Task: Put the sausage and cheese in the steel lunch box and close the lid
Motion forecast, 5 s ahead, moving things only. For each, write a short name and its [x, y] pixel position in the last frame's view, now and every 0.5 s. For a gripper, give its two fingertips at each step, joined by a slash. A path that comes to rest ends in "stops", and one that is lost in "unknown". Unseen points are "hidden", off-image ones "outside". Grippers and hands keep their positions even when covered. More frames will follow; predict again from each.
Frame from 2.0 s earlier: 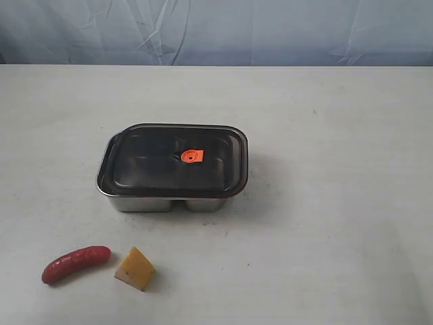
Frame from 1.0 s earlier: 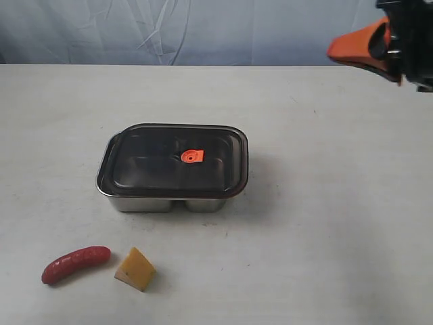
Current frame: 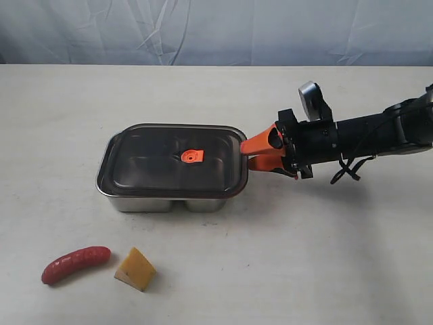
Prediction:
transparent lid with orange valve: [175, 160] [173, 160] [176, 153] [194, 121] [212, 90] [331, 60] [325, 139] [298, 229] [288, 244] stops
robot's right gripper: [239, 147]/[248, 163] [227, 151]/[238, 166] [230, 154]/[234, 160] [228, 142]/[232, 148] [266, 77]/[269, 83] [365, 47]/[374, 44] [332, 135]/[335, 124] [287, 276]/[289, 260] [270, 287]/[276, 256] [267, 214]/[267, 214] [269, 206]/[270, 206]

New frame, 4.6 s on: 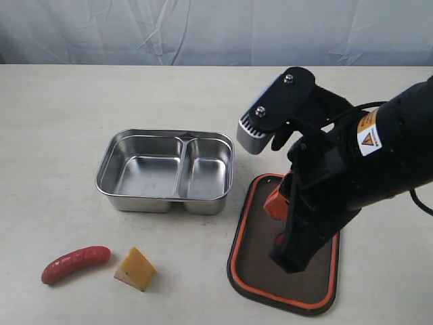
red sausage: [76, 263] [76, 263] [76, 263] [76, 263] [76, 263] [75, 262] [82, 238] [101, 179] [137, 145] [150, 166] [149, 180]
robot's left gripper: outside outside outside [59, 216]/[59, 216] [55, 236]/[68, 255] [72, 250]/[82, 274] [72, 264]/[79, 282] [99, 176]/[110, 192] [133, 147]/[145, 158] [139, 151]/[139, 151] [94, 131]/[94, 131]
robot's right gripper: [268, 210]/[268, 209] [271, 205]/[271, 205] [275, 204]/[275, 203] [277, 205]/[277, 204] [277, 205]/[278, 205] [281, 211]/[281, 210] [282, 211]/[283, 210] [284, 209]/[285, 209] [285, 209]/[285, 209] [250, 222]/[250, 221] [183, 270]/[184, 270]

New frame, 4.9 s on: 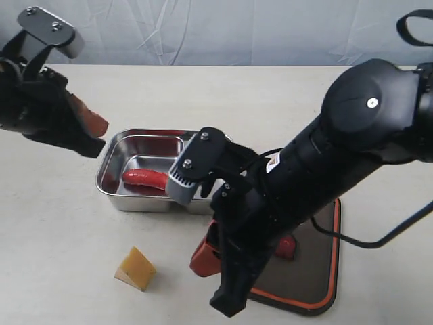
red sausage: [150, 179] [148, 182] [146, 185] stops
yellow cheese wedge: [135, 269] [135, 269] [135, 269] [135, 269] [135, 269] [135, 269] [133, 266] [131, 177] [172, 153] [212, 154] [210, 164]
robot's left gripper: [105, 128]/[105, 128] [67, 152]/[68, 153] [49, 179]/[49, 180] [48, 179]/[48, 180] [47, 179]/[47, 180] [47, 179]/[47, 180] [46, 179]/[47, 180] [46, 177]/[47, 178] [45, 179]/[46, 180] stops
robot's right gripper: [194, 265]/[194, 265] [148, 309]/[166, 244] [127, 304]/[157, 229] [117, 290]/[157, 230] [116, 297]/[158, 242] [114, 297]/[157, 243] [127, 282]/[145, 261] [112, 228]/[132, 204] [204, 132]/[225, 119] [203, 173]/[228, 156] [292, 88]/[292, 88]

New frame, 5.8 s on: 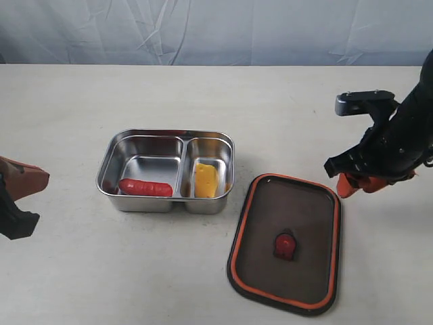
transparent lid with orange valve: [286, 243] [286, 243] [320, 263] [318, 239] [300, 215] [279, 221] [260, 227] [237, 221] [226, 176] [205, 130] [165, 93]
robot's left gripper: [46, 182]/[46, 182] [46, 182]/[46, 182] [50, 182]/[50, 182] [96, 151]/[117, 154] [154, 150]/[171, 145] [173, 162]/[189, 158] [178, 170]/[194, 167] [178, 169]/[190, 168] [183, 156]/[189, 156] [160, 89]/[168, 90] [134, 43]/[142, 49]
robot's right gripper: [337, 194]/[364, 189] [320, 215]/[341, 211] [327, 220]/[333, 218] [329, 192]/[337, 190] [315, 157]/[322, 155] [294, 159]/[301, 156] [274, 163]/[281, 160] [252, 153]/[259, 150] [243, 167]/[271, 152] [295, 106]/[324, 87] [298, 104]/[337, 79]

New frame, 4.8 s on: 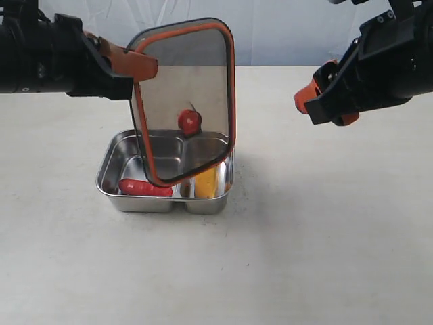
transparent lid with orange valve: [184, 101] [135, 82] [144, 82] [146, 67] [170, 60] [197, 53] [195, 78] [194, 102] [183, 111] [176, 132] [175, 159]
robot's left gripper: [150, 61]/[158, 65] [109, 46]/[116, 57] [121, 56]/[127, 70] [127, 50]/[133, 64] [151, 47]/[157, 62] [174, 46]/[179, 63] [182, 64]/[187, 83] [184, 92]/[189, 136] outside outside outside
robot's right gripper: [297, 103]/[337, 78] [297, 102]/[337, 78] [280, 87]/[323, 72] [236, 23]/[271, 56] [224, 1]/[247, 52] [224, 1]/[246, 50] [232, 26]/[240, 43] [227, 64]/[235, 74] [202, 66]/[210, 74] [221, 91]/[225, 98] [221, 124]/[224, 130]

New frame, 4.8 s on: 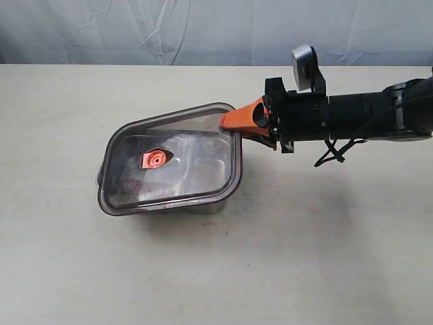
transparent lid with orange valve: [173, 161] [178, 156] [184, 151] [173, 158] stops
robot's left gripper: outside outside outside outside outside outside outside outside outside outside [37, 16]/[38, 16]
robot's right gripper: [219, 121]/[223, 127] [222, 110]/[225, 116] [227, 123]/[231, 128] [226, 137]/[230, 142] [226, 137]/[230, 143] [226, 139]/[229, 145] [223, 142]/[229, 153] [233, 140]/[243, 157] [272, 128]/[272, 129] [279, 141]/[279, 141] [262, 150]/[262, 150]

